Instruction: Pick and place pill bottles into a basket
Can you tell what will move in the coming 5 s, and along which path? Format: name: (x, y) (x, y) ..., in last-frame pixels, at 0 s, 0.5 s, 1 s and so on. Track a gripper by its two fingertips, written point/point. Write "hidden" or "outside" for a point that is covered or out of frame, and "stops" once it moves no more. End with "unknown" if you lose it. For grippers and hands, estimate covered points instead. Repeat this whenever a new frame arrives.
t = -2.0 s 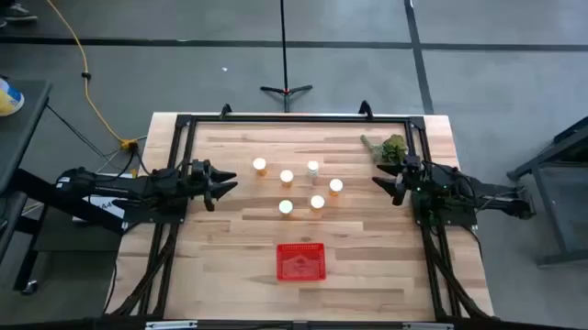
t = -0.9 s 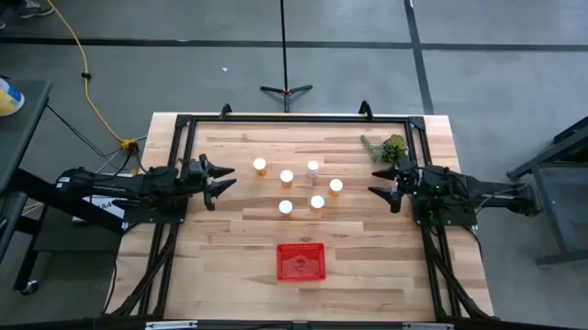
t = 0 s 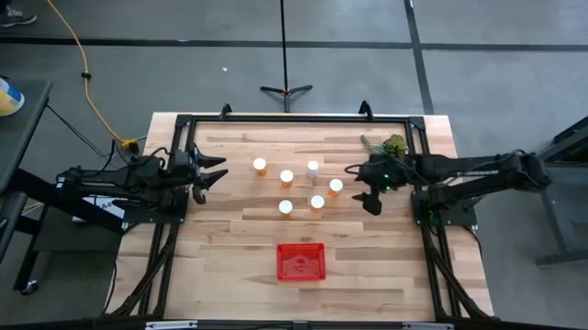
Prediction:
robot's right gripper: (352, 197)/(355, 180) (354, 190)/(357, 173) (347, 190)/(348, 173) (340, 192)/(341, 176) (339, 184)/(342, 168) (341, 196)/(345, 177) (334, 193)/(338, 173) (330, 192)/(335, 172) (331, 190)/(336, 171) (332, 193)/(339, 175) (331, 195)/(337, 177)

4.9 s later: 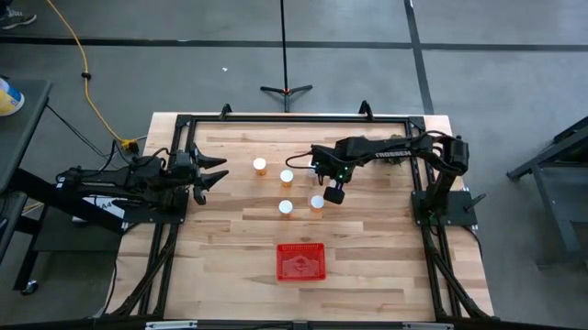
amber pill bottle with white cap: (335, 188) (335, 188) (335, 188) hidden hidden hidden hidden hidden (318, 237) (316, 247) (314, 254)
robot's right gripper: (331, 195)/(338, 177) (330, 197)/(336, 179) (331, 199)/(337, 183) (332, 198)/(336, 186) (333, 199)/(337, 189) (335, 204)/(338, 195) (332, 228)/(335, 218) (325, 242)/(328, 232) (315, 247)/(317, 236) (314, 254)/(316, 242) (311, 259)/(314, 246)

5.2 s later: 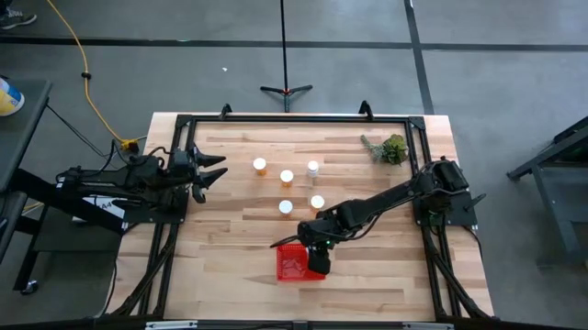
robot's right gripper: (310, 259)/(312, 248) (310, 256)/(312, 243) (309, 248)/(311, 240) (311, 226)/(315, 214) (313, 214)/(319, 199) (308, 206)/(317, 192) (310, 209)/(320, 196) (310, 212)/(321, 199) (312, 213)/(321, 201) (313, 211)/(319, 204) (303, 219)/(308, 210)

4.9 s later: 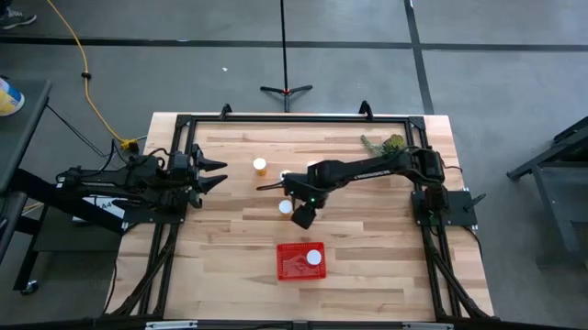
robot's left gripper: (226, 164)/(226, 177) (226, 163)/(226, 175) (223, 156)/(226, 167) (221, 152)/(223, 163) (221, 152)/(223, 164) (222, 153)/(223, 164) (223, 156)/(225, 168) (224, 158)/(225, 170) stops
robot's right gripper: (305, 217)/(311, 208) (296, 239)/(302, 228) (301, 257)/(306, 244) (297, 266)/(301, 252) (297, 262)/(301, 249) (293, 263)/(297, 248) (284, 230)/(289, 215) (281, 208)/(287, 195) (276, 214)/(286, 198) (282, 210)/(293, 193) (281, 215)/(291, 198)

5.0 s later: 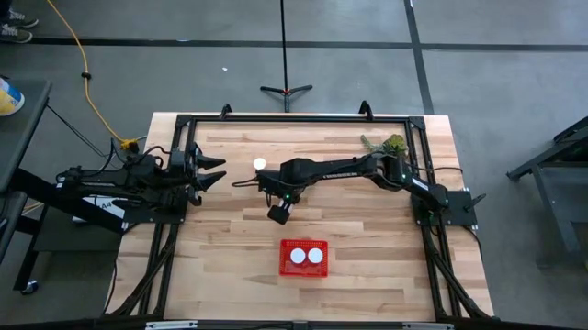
robot's right gripper: (281, 215)/(291, 198) (282, 214)/(290, 200) (284, 215)/(289, 206) (285, 224)/(290, 215) (289, 243)/(293, 233) (293, 264)/(297, 252) (298, 270)/(302, 256) (301, 274)/(305, 259) (303, 277)/(307, 264) stops

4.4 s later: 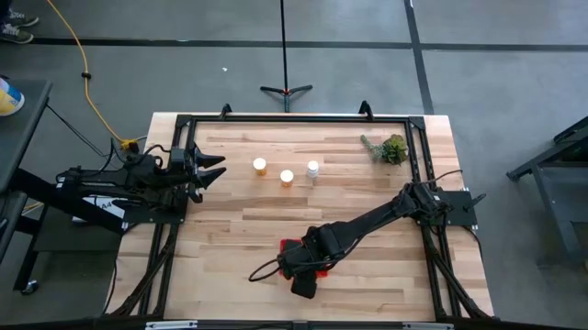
robot's right gripper: (303, 275)/(306, 263) (305, 279)/(309, 267) (306, 278)/(309, 266) (304, 265)/(308, 251) (304, 267)/(308, 252) (304, 267)/(309, 253) (302, 266)/(309, 247) (284, 238)/(291, 219) (276, 191)/(284, 173) (282, 165)/(290, 150) (285, 151)/(290, 135)

